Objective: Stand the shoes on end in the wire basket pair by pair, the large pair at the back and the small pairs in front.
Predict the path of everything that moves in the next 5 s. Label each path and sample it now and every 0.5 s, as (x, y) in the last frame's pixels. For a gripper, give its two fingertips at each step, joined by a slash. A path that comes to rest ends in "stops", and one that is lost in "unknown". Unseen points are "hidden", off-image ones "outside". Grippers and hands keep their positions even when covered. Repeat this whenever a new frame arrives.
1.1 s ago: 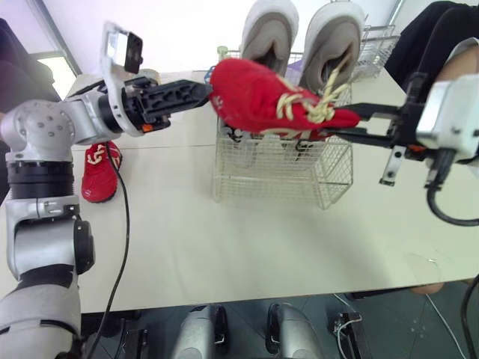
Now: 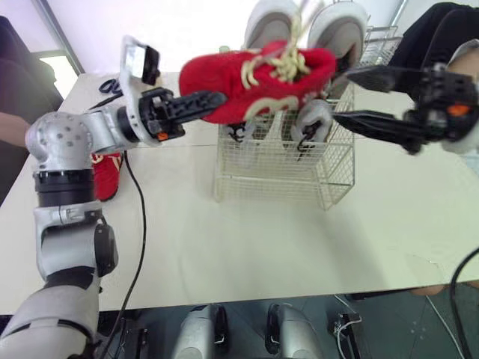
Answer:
red shoe with cream laces: (256, 84) (278, 37) (285, 36) (287, 41) (314, 77) (328, 112) (321, 137) (314, 161) (306, 161) (300, 161) (300, 161)
left gripper: (227, 98)/(216, 88) (253, 55)/(241, 54) (260, 66)/(247, 62) (267, 85)/(252, 78) (254, 138)/(235, 117) (244, 167)/(225, 139) (246, 169)/(228, 141) (248, 171)/(231, 143) (177, 145)/(151, 126) (113, 128)/(85, 119) (92, 151)/(88, 153)
right gripper: (332, 117)/(346, 76) (312, 92)/(317, 100) (297, 41)/(302, 54) (289, 30)/(293, 34) (313, 77)/(317, 73) (325, 121)/(331, 108) (319, 150)/(327, 122) (312, 179)/(323, 137) (308, 161)/(310, 111) (300, 150)/(296, 93) (286, 161)/(284, 104)

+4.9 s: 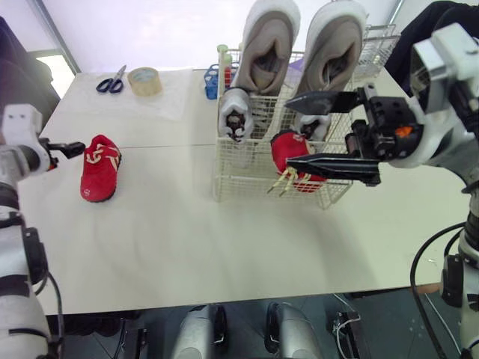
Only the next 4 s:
red shoe with cream laces: (100, 169) (94, 168) (115, 68) (162, 67) (213, 96) (264, 126) (259, 144) (252, 152) (245, 157)
left gripper: (85, 146)/(79, 148) (96, 167)/(88, 155) (109, 62)/(101, 53) (153, 58)/(145, 51) (205, 87)/(196, 81) (257, 115)/(248, 110) (252, 139)/(242, 136) (243, 151)/(222, 139) (232, 160)/(198, 137)
right gripper: (286, 162)/(284, 104) (286, 158)/(288, 102) (288, 150)/(294, 96) (290, 149)/(297, 97) (291, 150)/(299, 100) (293, 150)/(301, 102) (299, 148)/(308, 99) (302, 150)/(311, 102) (304, 151)/(314, 106)

